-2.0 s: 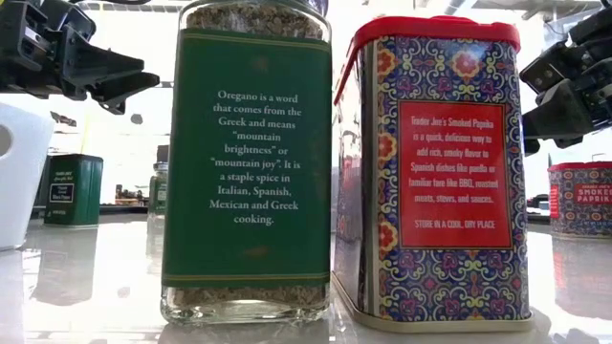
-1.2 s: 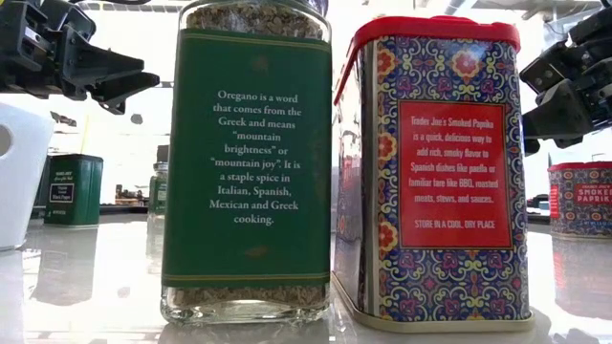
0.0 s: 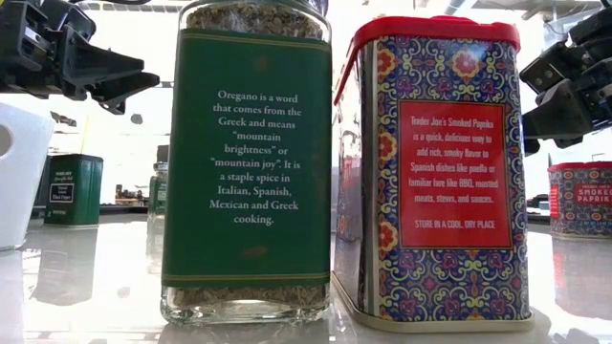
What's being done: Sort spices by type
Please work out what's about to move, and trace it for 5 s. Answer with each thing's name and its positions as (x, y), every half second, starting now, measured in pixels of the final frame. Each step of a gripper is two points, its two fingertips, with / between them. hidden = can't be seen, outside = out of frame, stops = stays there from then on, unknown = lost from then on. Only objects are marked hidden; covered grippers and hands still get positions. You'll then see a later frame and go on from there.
robot's left gripper: (155, 94)/(141, 83) (155, 94)/(142, 82) (156, 98)/(145, 80) (159, 42)/(152, 20) (163, 24)/(159, 5) (165, 30)/(155, 11) (147, 89)/(126, 65) (124, 120)/(86, 109) (110, 148)/(64, 146) (99, 167)/(49, 165) (90, 178)/(48, 177)

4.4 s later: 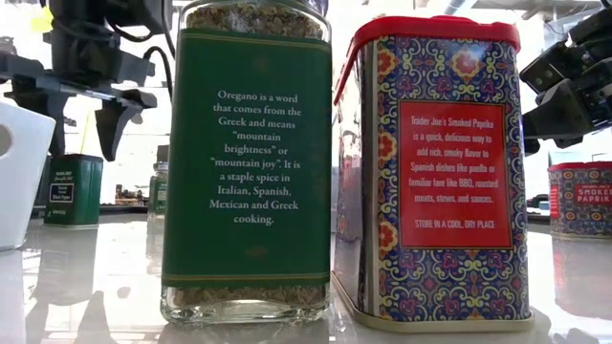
green black pepper tin: (74, 191) (74, 191) (73, 191) (72, 191) (78, 158) (87, 117) (84, 77) (34, 41) (4, 19) hidden hidden
robot's left gripper: (103, 163)/(54, 161) (90, 178)/(45, 177) (84, 178)/(56, 177) (80, 178)/(58, 177) (88, 170)/(66, 169) (92, 133)/(76, 129) (90, 56)/(78, 45) (30, 19)/(9, 1) outside outside outside

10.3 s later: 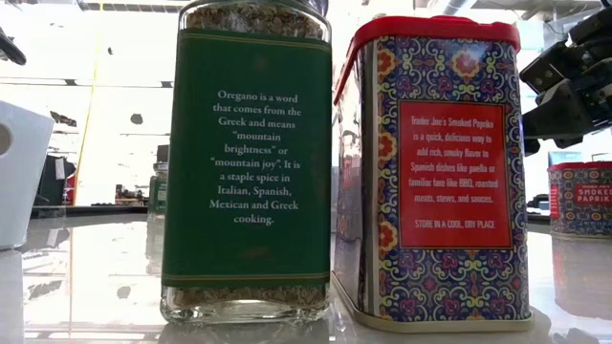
robot's left gripper: outside outside outside outside outside (102, 44)/(80, 22) (178, 74)/(181, 65) (185, 81)/(196, 71) (188, 85)/(199, 77) stops
robot's right gripper: (504, 153)/(483, 165) (504, 153)/(483, 165) (504, 153)/(483, 165) (504, 153)/(483, 165) (504, 153)/(483, 165) (504, 153)/(483, 165) (503, 157)/(481, 162) (502, 156)/(480, 160) (487, 108)/(468, 118) (462, 58)/(455, 73) (440, 58)/(441, 71)

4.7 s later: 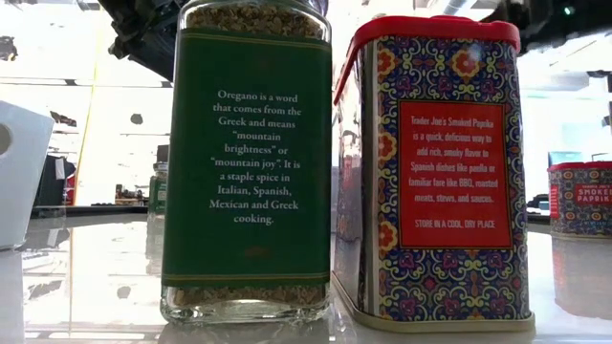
smoked paprika tin with red lid: (588, 200) (588, 200) (588, 200) (588, 200) (588, 200) (588, 200) (592, 200) (598, 200) (598, 200) (593, 200) (572, 200)
robot's left gripper: (189, 86)/(200, 79) (189, 86)/(200, 79) (191, 84)/(196, 82) (190, 88)/(194, 86) (176, 106)/(181, 103) stops
robot's right gripper: (448, 52)/(446, 66) (444, 67)/(447, 79) (416, 85)/(425, 97) (423, 108)/(434, 116) (512, 151)/(512, 152) (555, 157)/(543, 159) (594, 173)/(578, 175) (610, 185)/(593, 185) (606, 186)/(590, 186) (603, 185)/(590, 186) (557, 174)/(548, 179)

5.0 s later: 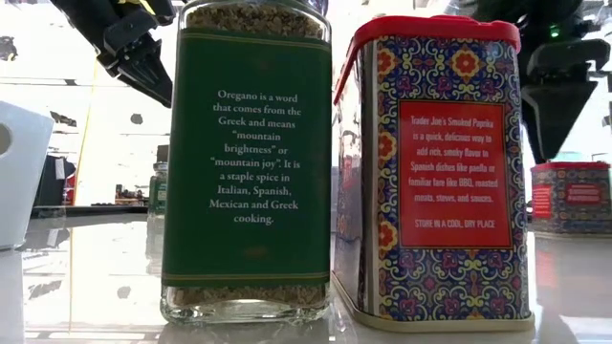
smoked paprika tin with red lid: (572, 200) (564, 200) (564, 200) (564, 200) (568, 200) (554, 186) (528, 162) (502, 138) hidden hidden hidden
robot's right gripper: (557, 174)/(548, 179) (525, 174)/(522, 180) (501, 169)/(496, 179) (570, 177)/(525, 184) outside/(561, 201) (600, 200)/(563, 201) (527, 152)/(507, 156) (511, 130)/(498, 136) (548, 71)/(528, 87) outside outside

